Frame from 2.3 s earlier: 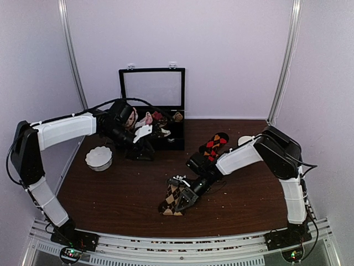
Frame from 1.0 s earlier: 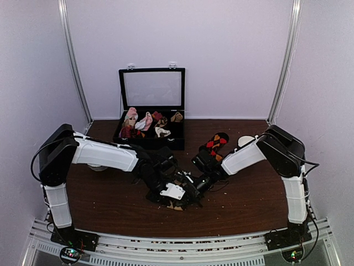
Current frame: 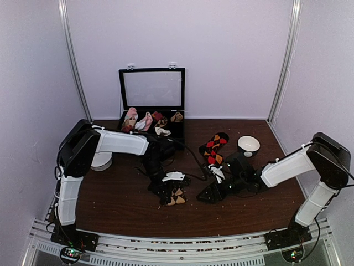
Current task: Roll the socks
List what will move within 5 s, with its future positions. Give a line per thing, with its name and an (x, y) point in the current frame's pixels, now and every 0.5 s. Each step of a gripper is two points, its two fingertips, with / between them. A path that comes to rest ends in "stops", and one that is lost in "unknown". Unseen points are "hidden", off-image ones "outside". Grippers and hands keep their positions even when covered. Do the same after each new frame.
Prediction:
brown argyle sock: (174, 194) (172, 194) (171, 193) (171, 192) (170, 191) (169, 190) (168, 188) (170, 186) stops
robot's left gripper: (170, 200)/(169, 202) (168, 200)/(167, 202) (167, 200)/(166, 201) (167, 200)/(166, 202) (167, 200)/(165, 202) (163, 194)/(160, 200) (156, 179)/(154, 187) (159, 184)/(156, 191) (168, 190)/(165, 198) (168, 189)/(165, 197) (169, 190)/(168, 192)
robot's right gripper: (197, 198)/(205, 191) (201, 191)/(213, 181) (190, 213)/(194, 193) (172, 210)/(171, 197) (173, 205)/(172, 199) (167, 199)/(167, 198) (169, 202)/(169, 201) (171, 197)/(171, 196) (171, 195)/(171, 195) (171, 195)/(172, 195) (174, 192)/(176, 192)

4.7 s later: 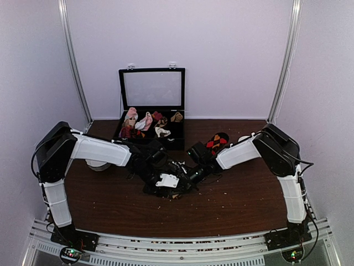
brown argyle sock: (171, 186) (172, 183) (171, 181) (169, 182) (168, 184) (168, 184) stops
robot's left gripper: (167, 191)/(166, 195) (169, 189)/(169, 190) (167, 188)/(167, 189) (166, 189)/(166, 190) (165, 192)/(165, 193) (165, 193)/(165, 193) (166, 193)/(165, 193) (165, 193)/(164, 194) (161, 188)/(160, 191) (155, 175)/(154, 181) (161, 188)/(157, 197)
robot's right gripper: (171, 194)/(172, 194) (182, 189)/(186, 187) (200, 189)/(212, 180) (213, 158)/(229, 154) (214, 147)/(227, 146) (190, 183)/(202, 168) (167, 198)/(169, 186) (166, 194)/(166, 189) (164, 192)/(165, 189) (165, 190)/(165, 189) (164, 189)/(165, 189)

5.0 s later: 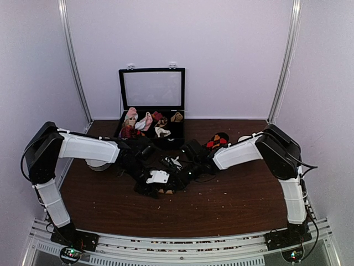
brown argyle sock: (165, 185) (166, 185) (170, 184) (171, 183) (170, 184) (170, 186) (169, 186) (168, 187) (169, 184) (171, 184) (173, 185)
robot's left gripper: (161, 188)/(158, 197) (164, 183)/(161, 192) (167, 186)/(166, 188) (168, 186)/(167, 187) (167, 192)/(166, 193) (166, 193)/(166, 193) (166, 192)/(165, 195) (158, 172)/(157, 179) (161, 179)/(158, 188) (169, 177)/(166, 189) (169, 182)/(167, 188)
robot's right gripper: (164, 189)/(165, 189) (165, 189)/(165, 189) (171, 186)/(174, 186) (190, 202)/(192, 196) (178, 205)/(179, 196) (170, 197)/(171, 189) (170, 193)/(170, 188) (169, 191)/(170, 189) (170, 187)/(170, 186) (171, 187)/(172, 186) (173, 186)/(174, 186)

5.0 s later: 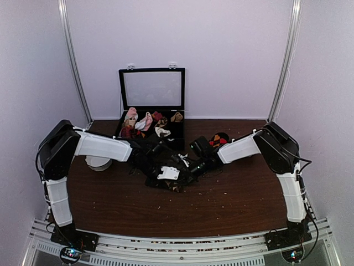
brown argyle sock: (173, 185) (175, 185) (173, 187) (172, 188) (172, 188) (171, 187) (171, 187) (172, 188) (168, 186) (164, 178) (163, 173)
robot's left gripper: (169, 182)/(167, 188) (175, 185)/(174, 187) (171, 189)/(170, 190) (170, 190)/(170, 191) (170, 191)/(169, 192) (168, 190)/(166, 194) (158, 177)/(156, 184) (164, 178)/(161, 188) (167, 168)/(160, 189) (163, 166)/(157, 185) (157, 164)/(155, 170)
robot's right gripper: (173, 186)/(174, 186) (183, 189)/(187, 186) (191, 202)/(194, 195) (180, 196)/(183, 186) (173, 196)/(174, 187) (172, 193)/(174, 187) (169, 189)/(170, 186) (171, 190)/(172, 189) (169, 187)/(170, 186) (164, 176)/(165, 175) (160, 170)/(161, 170)

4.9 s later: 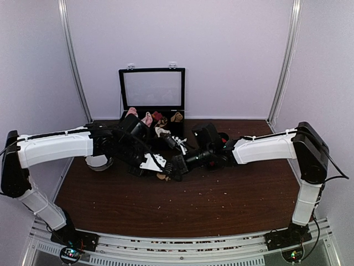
brown argyle sock: (164, 174) (162, 164) (163, 139) hidden hidden hidden hidden (176, 124) stops
robot's left gripper: (159, 163)/(155, 175) (156, 164)/(155, 167) (153, 134)/(152, 137) (168, 113)/(167, 115) (170, 116)/(169, 118) (170, 119)/(168, 120) (174, 117)/(167, 124) (178, 105)/(167, 118) (172, 92)/(163, 107) (170, 97)/(173, 116) (155, 115)/(161, 133)
robot's right gripper: (161, 171)/(162, 171) (159, 168)/(161, 168) (181, 137)/(192, 137) (204, 143)/(219, 140) (205, 150)/(219, 148) (202, 151)/(215, 149) (202, 151)/(214, 150) (203, 150)/(215, 150) (203, 149)/(215, 151) (204, 152)/(218, 153) (210, 144)/(226, 145)

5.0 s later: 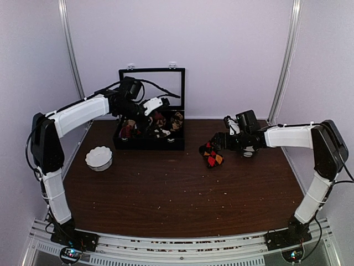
red and orange argyle sock: (213, 149) (211, 151) (199, 162) (194, 171) (190, 176) (190, 177) (190, 177) (190, 177) (190, 177) (190, 177) (186, 178)
robot's left gripper: (155, 115)/(161, 133) (142, 129)/(148, 147) (145, 141)/(148, 157) (158, 160)/(158, 175) (172, 163)/(171, 177) (171, 167)/(170, 180) (173, 172)/(172, 181) (170, 167)/(171, 180) (150, 151)/(155, 165) (167, 164)/(168, 177) (174, 167)/(174, 178)
robot's right gripper: (210, 144)/(226, 145) (211, 162)/(215, 162) (191, 152)/(192, 153) (189, 172)/(192, 173) (184, 177)/(186, 178) (192, 161)/(207, 165) (210, 165)/(229, 166) (216, 162)/(235, 163) (201, 169)/(214, 169) (206, 169)/(217, 168) (206, 170)/(206, 170)

